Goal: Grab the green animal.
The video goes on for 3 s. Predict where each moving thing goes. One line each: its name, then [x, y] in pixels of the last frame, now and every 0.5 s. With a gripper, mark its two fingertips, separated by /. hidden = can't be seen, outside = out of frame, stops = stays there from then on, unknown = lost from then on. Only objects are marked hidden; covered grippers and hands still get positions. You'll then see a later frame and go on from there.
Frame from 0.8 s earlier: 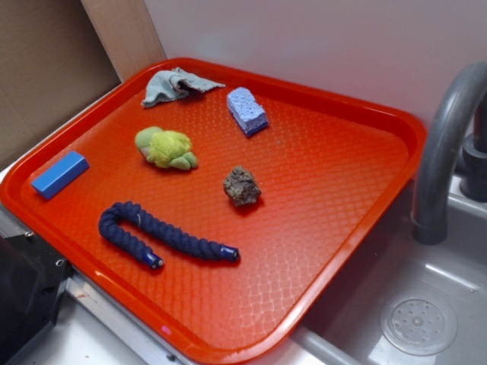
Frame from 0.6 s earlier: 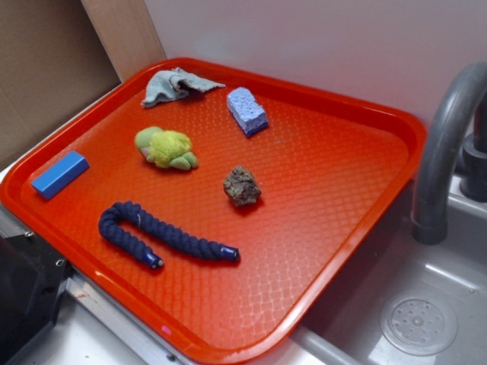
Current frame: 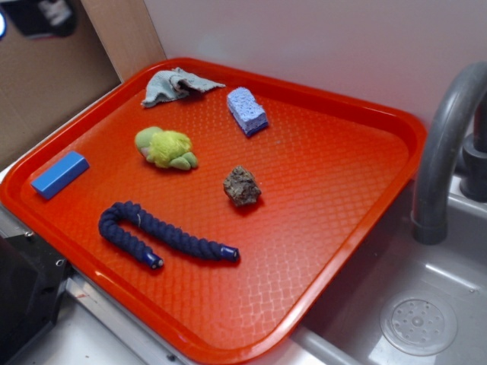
green plush animal: [165, 148] [165, 148] [165, 148] [164, 147] [164, 117] [163, 79] [163, 42]
robot's right gripper: [6, 32]/[61, 28] [78, 54]/[150, 34] [111, 90]/[170, 64] [147, 141]/[192, 109] [155, 161]/[194, 134] [145, 122]/[181, 112] [161, 33]/[199, 38]

